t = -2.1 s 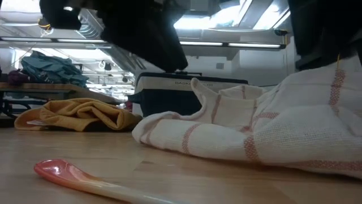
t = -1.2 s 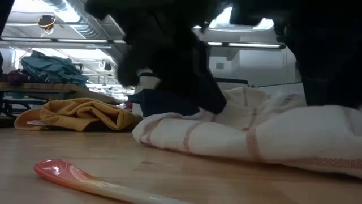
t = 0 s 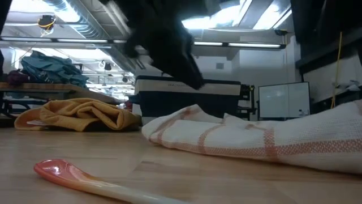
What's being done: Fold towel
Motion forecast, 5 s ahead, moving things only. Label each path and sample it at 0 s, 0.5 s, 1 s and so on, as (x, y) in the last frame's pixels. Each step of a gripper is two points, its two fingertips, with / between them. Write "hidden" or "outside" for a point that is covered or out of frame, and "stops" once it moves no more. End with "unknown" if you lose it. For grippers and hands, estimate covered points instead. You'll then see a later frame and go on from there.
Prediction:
white towel with red stripes: (268, 137) (268, 137) (268, 137) (267, 140) (255, 128) (217, 85) (225, 85) (236, 104) (249, 125) (260, 132) (259, 133)
robot's left gripper: (202, 87)/(200, 89) (167, 98)/(151, 105) (178, 128)/(163, 138) (180, 139)/(166, 148) (139, 137)/(138, 137) (19, 29)/(19, 29) outside (179, 57)/(179, 57) (193, 89)/(193, 89) (192, 132)/(187, 137) (178, 110)/(174, 113)
robot's right gripper: (299, 54)/(318, 56) (328, 76)/(356, 79) outside outside outside outside outside outside outside outside outside

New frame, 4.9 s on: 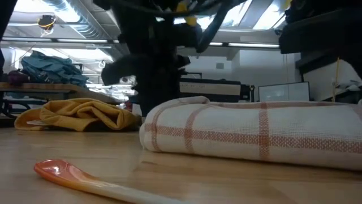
navy and white fabric basket: (188, 104) (188, 104) (188, 104) (188, 104) (188, 104) (188, 104) (188, 104) (188, 104) (188, 104) (205, 104) (219, 104)
robot's left gripper: (179, 117)/(175, 120) (168, 103)/(164, 105) (121, 108)/(114, 110) (114, 70)/(108, 70) outside (164, 21)/(164, 21) (144, 26)/(144, 26) (141, 27)/(141, 27) (141, 27)/(141, 26) (141, 26)/(143, 25) (145, 24)/(146, 23)
robot's right gripper: outside outside (324, 102)/(325, 102) (318, 55)/(321, 55) (312, 37)/(314, 38) (273, 46)/(281, 48) (219, 63)/(228, 64) (197, 63)/(204, 68) (200, 88)/(207, 91) (217, 99)/(225, 100) (248, 104)/(256, 103)

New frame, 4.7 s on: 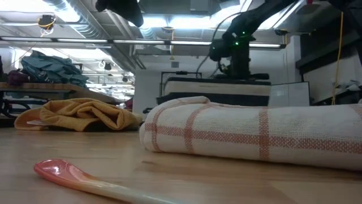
white towel with red stripes: (259, 133) (259, 133) (259, 133) (259, 133) (259, 133) (246, 128) (193, 126) stops
navy and white fabric basket: (216, 104) (221, 105) (226, 105) stops
robot's left gripper: (141, 26)/(143, 25) (144, 24)/(146, 23) (144, 25)/(146, 23) (151, 44)/(154, 42) (201, 93)/(206, 89) (144, 140)/(148, 140) (118, 105)/(118, 106) (119, 71)/(119, 71) (81, 59)/(83, 57) (87, 102)/(105, 88) (94, 128)/(115, 115)
robot's right gripper: (235, 103)/(243, 103) (244, 102)/(252, 101) (226, 69)/(234, 72) (229, 50)/(238, 55) (233, 51)/(238, 56) (233, 50)/(238, 55) (231, 47)/(238, 53) (213, 48)/(220, 56) (211, 65)/(219, 72) (229, 81)/(238, 86) (221, 97)/(230, 104)

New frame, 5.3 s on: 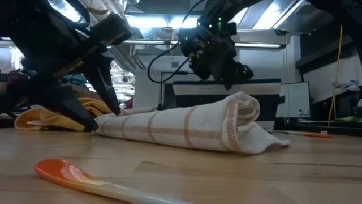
navy and white fabric basket: (227, 105) (228, 105) (228, 105) (228, 105) (230, 105) (230, 104) (228, 104) (231, 105) (257, 107) (275, 108) (275, 108)
thin orange and white utensil: (304, 134) (304, 134) (304, 134) (304, 134) (302, 134) (302, 134) (302, 134) (302, 134) (320, 135) (345, 137) (355, 137)
robot's left gripper: (99, 128)/(119, 115) (103, 126)/(123, 112) (105, 125)/(125, 111) (109, 123)/(128, 109) (117, 145)/(136, 132) (117, 144)/(136, 129) stops
robot's right gripper: (218, 83)/(228, 90) (211, 74)/(219, 81) (211, 78)/(219, 84) (194, 91)/(204, 96) (192, 111)/(201, 115) (206, 106)/(215, 109) (164, 64)/(172, 72) (144, 78)/(151, 83) (179, 102)/(187, 103) (196, 107)/(204, 107) (187, 78)/(195, 82)

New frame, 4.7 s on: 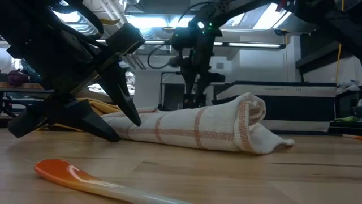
robot's left gripper: (116, 144)/(136, 129) (117, 143)/(136, 128) (118, 143)/(138, 127) (126, 142)/(145, 127) (126, 141)/(145, 127) (126, 141)/(145, 127) (126, 141)/(145, 127) (126, 141)/(145, 127) (127, 141)/(145, 127) (126, 141)/(145, 127) (134, 141)/(152, 128)
robot's right gripper: (188, 98)/(196, 100) (210, 76)/(219, 79) (229, 110)/(235, 112) (197, 115)/(205, 119) (196, 112)/(205, 117) (192, 116)/(201, 120) (195, 118)/(209, 124) (202, 101)/(218, 110) (189, 111)/(203, 117) (184, 129)/(198, 132) (187, 139)/(201, 143)

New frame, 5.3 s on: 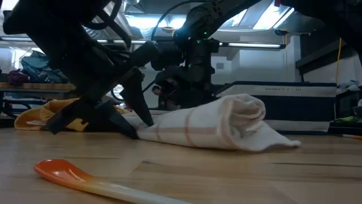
white towel with red stripes: (203, 125) (203, 121) (174, 108) (143, 95) (112, 81) (101, 83) (98, 85) (97, 86) (94, 94) (93, 100) (93, 104)
robot's left gripper: (140, 138)/(153, 129) (157, 122)/(158, 122) (156, 90)/(157, 90) (127, 64)/(127, 64) (105, 61)/(105, 61) (98, 64)/(98, 64) (97, 68)/(97, 68) (92, 70)/(100, 71) (88, 70)/(98, 72) (85, 75)/(95, 76) (88, 94)/(99, 93)
robot's right gripper: (191, 139)/(199, 142) (192, 138)/(193, 138) (166, 104)/(167, 105) (127, 67)/(128, 68) (105, 54)/(106, 55) (102, 58)/(103, 59) (104, 68)/(105, 70) (107, 70)/(113, 78) (118, 80)/(125, 88) (117, 80)/(123, 89) (114, 79)/(120, 87)

